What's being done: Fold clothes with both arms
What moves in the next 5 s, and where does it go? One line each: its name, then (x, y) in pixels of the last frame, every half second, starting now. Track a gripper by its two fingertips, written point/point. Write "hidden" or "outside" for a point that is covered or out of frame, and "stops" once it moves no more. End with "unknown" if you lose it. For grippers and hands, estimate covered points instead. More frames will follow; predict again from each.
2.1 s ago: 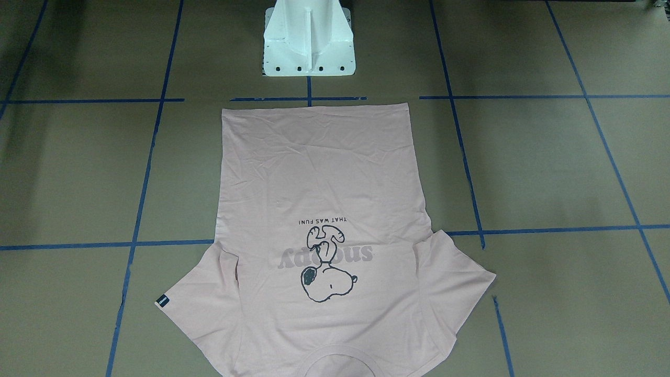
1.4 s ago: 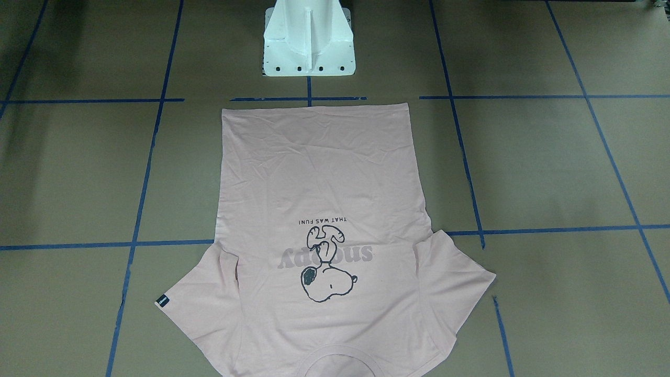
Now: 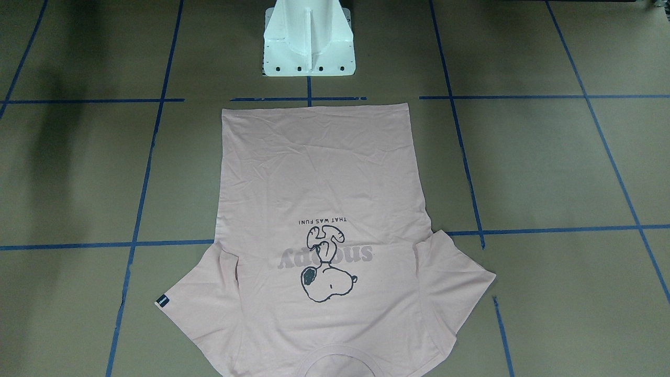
robot's right gripper: outside (83, 242)/(41, 246) (147, 281)/(107, 280) (167, 303)/(139, 297) (169, 306)/(146, 301) (171, 307)/(149, 302) (162, 307)/(161, 307) (194, 297)/(193, 297) (248, 292)/(247, 292) (251, 307)/(251, 307) (254, 312)/(246, 310)

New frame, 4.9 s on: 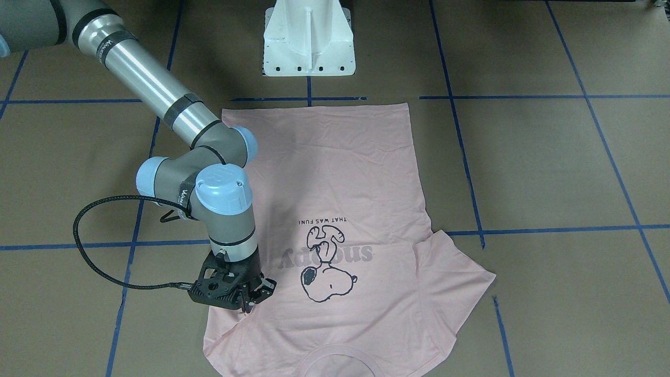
robot's left gripper: outside outside (616, 202)/(580, 200) (524, 241)/(490, 240) (499, 258)/(470, 256) (498, 267)/(474, 266) (500, 275)/(478, 274) (494, 277)/(483, 277) (482, 277)/(482, 277) (426, 276)/(426, 276) (389, 284)/(389, 284)
robot's right gripper: (251, 312)/(247, 311) (272, 301)/(238, 296) (229, 261)/(191, 258) (162, 236)/(125, 235) (147, 229)/(111, 228) stops

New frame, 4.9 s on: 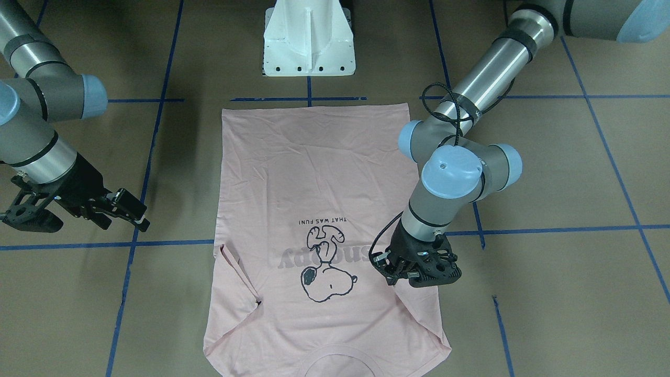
robot's left gripper: (390, 283)/(389, 283) (387, 287)/(387, 287) (389, 265)/(364, 266) (415, 204)/(390, 201) (428, 190)/(404, 188) (434, 192)/(409, 191) stops
robot's right gripper: (146, 229)/(110, 228) (146, 230)/(110, 228) (158, 222)/(123, 220) (214, 160)/(184, 158) (237, 115)/(211, 113) (238, 108)/(214, 105) (240, 113)/(216, 109) (238, 115)/(221, 112) (235, 117)/(220, 114) (234, 117)/(218, 114) (228, 116)/(226, 116)

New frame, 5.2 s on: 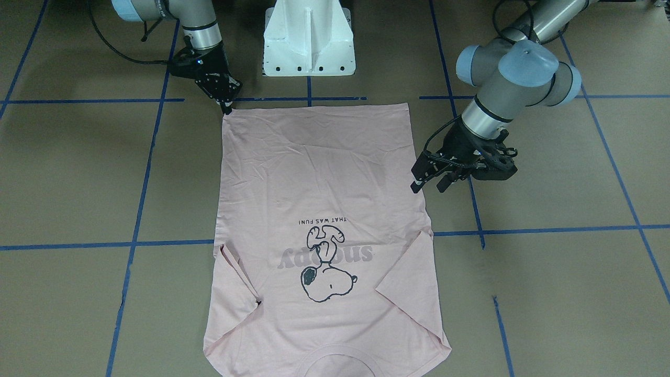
pink Snoopy T-shirt: (323, 253) (323, 253) (323, 252) (323, 251) (323, 251) (323, 251) (323, 251) (323, 251) (323, 251) (316, 238) (310, 221)
robot's left gripper: (438, 192)/(413, 192) (435, 185)/(412, 186) (430, 180)/(407, 180) (460, 151)/(437, 152) (434, 117)/(413, 122) (406, 101)/(385, 107) (406, 103)/(386, 109) (407, 106)/(389, 112) (397, 108)/(397, 109) (390, 100)/(389, 100) (384, 62)/(383, 62)
robot's right gripper: (228, 115)/(228, 115) (231, 113)/(230, 113) (224, 106)/(223, 106) (224, 104)/(223, 104) (225, 104)/(225, 104) (225, 104)/(225, 104) (225, 104)/(224, 104) (225, 104)/(225, 104) (226, 104)/(225, 104) (222, 98)/(222, 98) (205, 76)/(205, 76)

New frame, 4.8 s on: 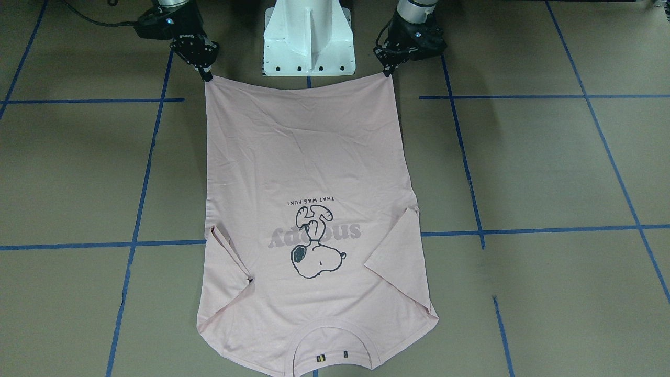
pink Snoopy T-shirt: (311, 229) (308, 208) (309, 221) (311, 237) (313, 253) (314, 256) (314, 258) stops
robot's left gripper: (386, 78)/(386, 78) (379, 49)/(379, 49) (378, 68)/(378, 68) (398, 124)/(397, 124) (428, 176)/(427, 176) (437, 201)/(436, 201) (445, 248)/(444, 248) (443, 273)/(443, 274) (446, 281)/(446, 281) (447, 286)/(443, 287) (451, 286)/(435, 291)
robot's right gripper: (210, 83)/(209, 83) (205, 69)/(205, 69) (211, 95)/(211, 95) (199, 172)/(199, 171) (173, 220)/(173, 220) (178, 256)/(177, 255) (187, 285)/(186, 284) (188, 289)/(187, 288) (189, 292)/(188, 292) (195, 300)/(192, 299) (215, 295)/(191, 287)

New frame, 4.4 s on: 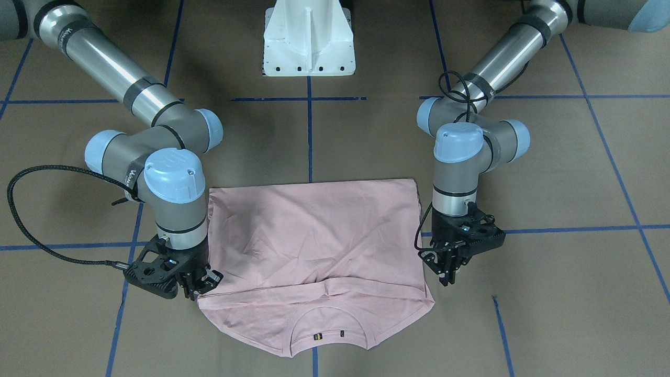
pink Snoopy T-shirt: (316, 262) (316, 262) (316, 262) (316, 262) (316, 262) (316, 262) (308, 245) (291, 211) (274, 178) (263, 156) (259, 146)
robot's left gripper: (447, 285)/(445, 285) (451, 287)/(436, 291) (448, 278)/(431, 283) (449, 274)/(433, 279) (449, 274)/(433, 279) (451, 273)/(435, 278) (455, 270)/(439, 275) (457, 269)/(441, 273) (440, 255)/(422, 259) (402, 215)/(384, 215) (390, 156)/(363, 160)
robot's right gripper: (194, 298)/(191, 297) (213, 301)/(191, 293) (208, 236)/(183, 228) (217, 195)/(197, 185) (226, 196)/(205, 186) (226, 199)/(209, 190) (222, 198)/(213, 193) (218, 186)/(217, 186) (224, 99)/(224, 99) (232, 34)/(224, 33) (237, 54)/(212, 48)

